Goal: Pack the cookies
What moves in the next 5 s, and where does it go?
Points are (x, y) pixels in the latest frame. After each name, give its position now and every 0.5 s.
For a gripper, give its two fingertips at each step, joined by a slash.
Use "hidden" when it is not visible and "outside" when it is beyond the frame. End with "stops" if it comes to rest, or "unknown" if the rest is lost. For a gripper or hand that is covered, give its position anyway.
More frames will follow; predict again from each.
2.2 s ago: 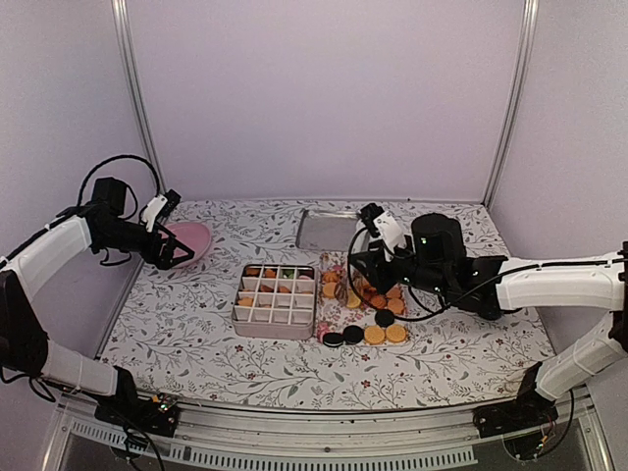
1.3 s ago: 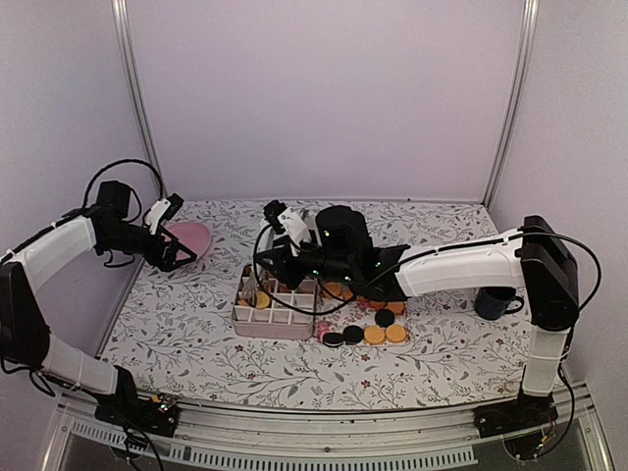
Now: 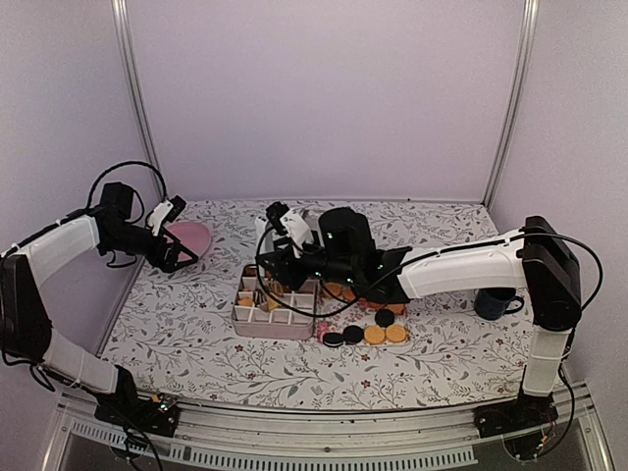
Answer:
metal tongs with white handle: (264, 265) (264, 263) (260, 264) (252, 271) (245, 274) (239, 270) (239, 263) (246, 256) (249, 248) (253, 244) (256, 247)
robot's right gripper: (256, 260)/(268, 248) (256, 255)/(267, 243) (250, 254)/(260, 242) (243, 269)/(251, 255) (234, 277)/(240, 263) (227, 272)/(231, 262) (227, 263)/(232, 254) (234, 247)/(239, 240) (239, 240)/(244, 234) (246, 236)/(251, 231) (247, 238)/(253, 233)

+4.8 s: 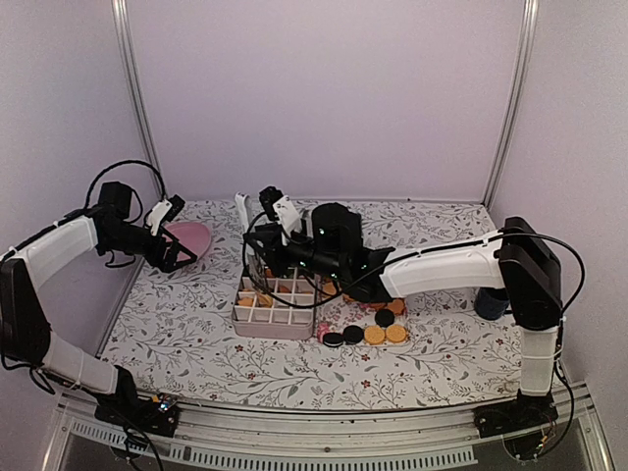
metal tongs with white handle: (253, 246) (261, 250) (262, 251) (261, 252) (259, 253) (266, 251) (294, 242) (341, 235) (383, 250) (385, 248) (380, 254)
robot's right gripper: (247, 235)/(252, 231) (253, 240)/(258, 236) (255, 245)/(260, 241) (252, 246)/(257, 242) (254, 247)/(259, 243) (254, 245)/(258, 241) (259, 245)/(264, 241) (338, 226)/(343, 222) (377, 243)/(389, 238) (377, 238)/(390, 233) (370, 243)/(383, 237)

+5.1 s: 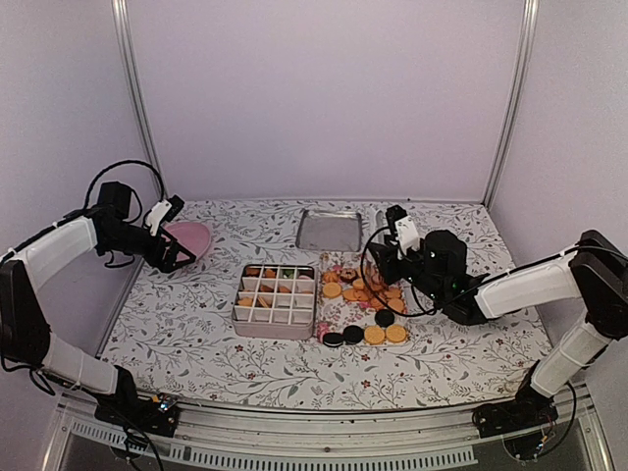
metal tongs with white handle: (379, 255) (375, 247) (372, 228) (370, 231) (367, 241) (375, 249) (385, 257) (384, 255) (376, 248) (378, 251) (390, 267)
robot's right gripper: (369, 244)/(382, 237) (367, 239)/(374, 236) (369, 218)/(374, 215) (362, 231)/(371, 226) (361, 233)/(373, 227) (360, 237)/(375, 230) (376, 243)/(389, 238) (389, 250)/(402, 245) (377, 247)/(390, 241) (369, 245)/(381, 238) (380, 258)/(393, 251)

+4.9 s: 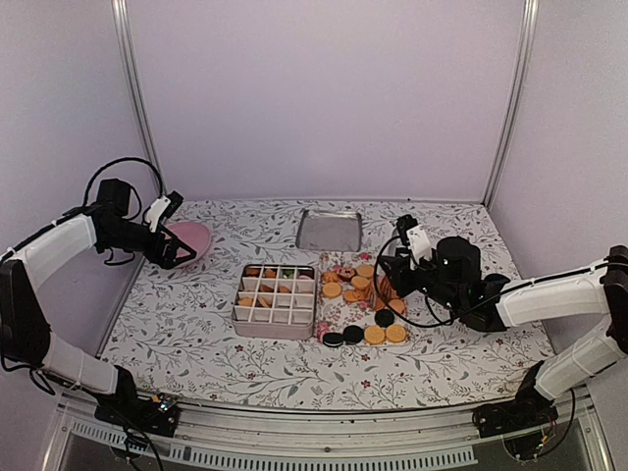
metal tongs with white handle: (391, 267) (387, 269) (380, 268) (347, 238) (310, 249) (279, 261) (278, 262) (278, 264) (275, 267) stops
round orange cookie: (378, 302) (378, 302) (376, 302) (337, 279) (307, 290) (283, 302) stops
robot's right gripper: (379, 258)/(392, 251) (376, 259)/(389, 253) (371, 258)/(381, 253) (352, 234)/(361, 227) (282, 244)/(290, 237) (272, 254)/(284, 244) (270, 253)/(280, 243) (268, 260)/(277, 249) (263, 268)/(271, 256) stops

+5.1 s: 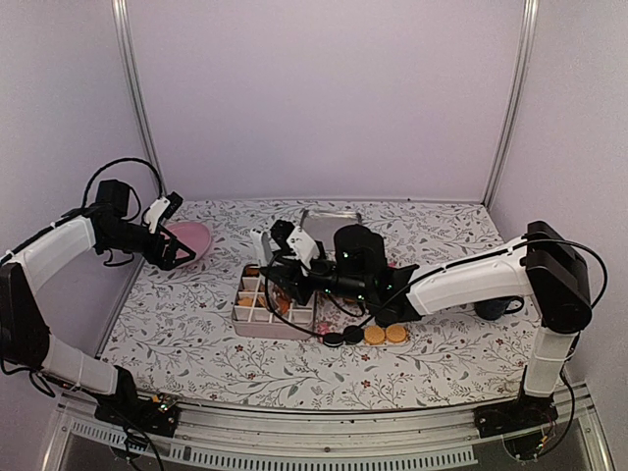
metal tongs with white handle: (272, 272) (267, 268) (262, 268) (260, 270) (258, 274) (258, 274) (262, 276) (266, 277) (268, 276) (276, 268) (286, 259)
robot's right gripper: (259, 272)/(268, 258) (256, 262)/(265, 248) (255, 263)/(263, 249) (248, 272)/(257, 257) (249, 274)/(256, 260) (249, 273)/(257, 259) (252, 275)/(260, 261) (256, 278)/(263, 265) (259, 273)/(267, 260) (264, 267)/(271, 258) (279, 254)/(289, 241)

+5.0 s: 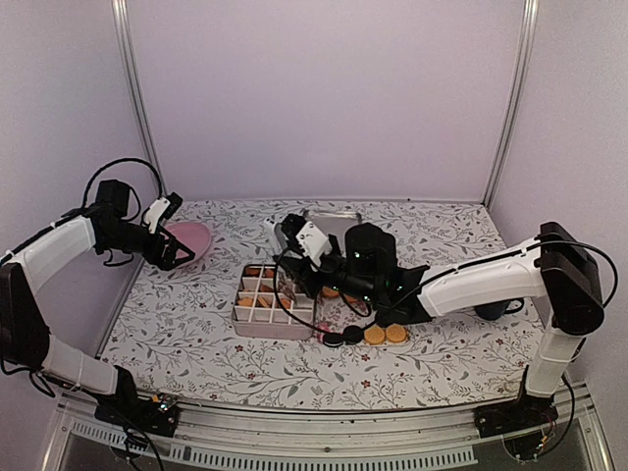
metal tongs with white handle: (283, 261) (320, 260) (354, 267) (342, 301) (330, 337) (324, 349) (319, 351) (320, 352) (323, 352) (327, 354) (331, 357)
robot's left gripper: (174, 240)/(193, 256) (174, 240)/(193, 256) (174, 240)/(193, 256) (176, 240)/(194, 256) (206, 250)/(220, 271) (213, 249)/(226, 273) (209, 248)/(222, 275) stops
robot's right gripper: (276, 257)/(285, 244) (354, 226)/(372, 216) (382, 233)/(397, 225) (374, 246)/(387, 236) (358, 284)/(371, 281) (340, 328)/(356, 328) (333, 340)/(348, 342) (339, 338)/(354, 339) (348, 340)/(364, 342) (348, 332)/(362, 335) (354, 330)/(355, 330)

